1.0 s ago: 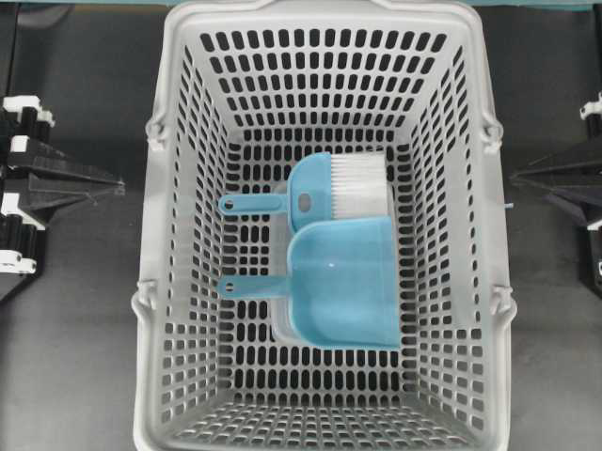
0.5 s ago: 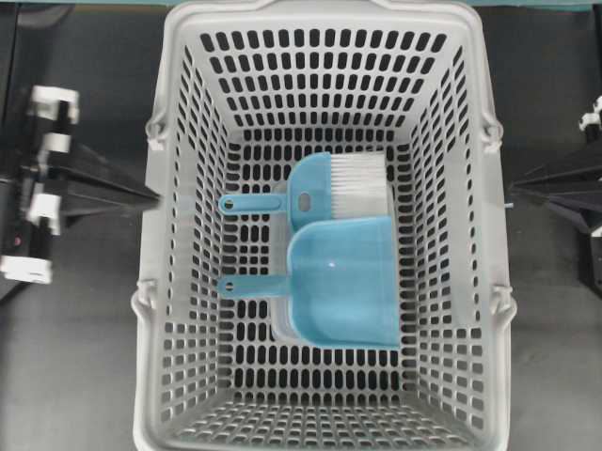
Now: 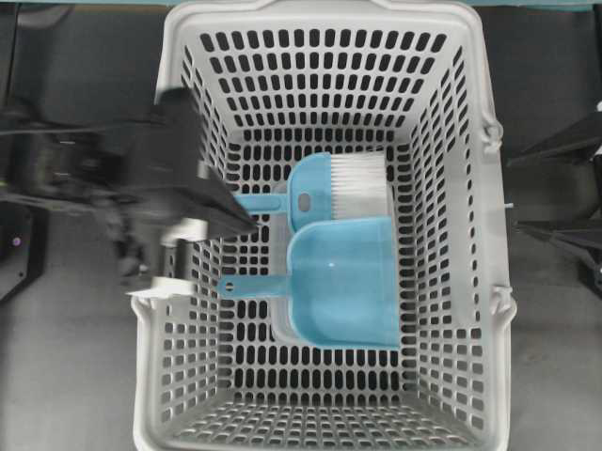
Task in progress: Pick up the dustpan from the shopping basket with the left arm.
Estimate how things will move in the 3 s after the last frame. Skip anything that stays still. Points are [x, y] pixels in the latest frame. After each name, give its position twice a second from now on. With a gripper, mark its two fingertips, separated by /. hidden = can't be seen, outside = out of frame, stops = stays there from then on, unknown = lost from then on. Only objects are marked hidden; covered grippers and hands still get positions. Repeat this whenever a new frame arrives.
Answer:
blue dustpan: [331, 284] [331, 284] [331, 284] [331, 284] [335, 290] [342, 254] [336, 241]
robot's left gripper: [255, 227]/[254, 234] [280, 226]/[275, 292] [278, 262]/[274, 327] [270, 266]/[267, 321] [279, 278]/[278, 304] [278, 247]/[277, 276] [262, 224]/[260, 255]

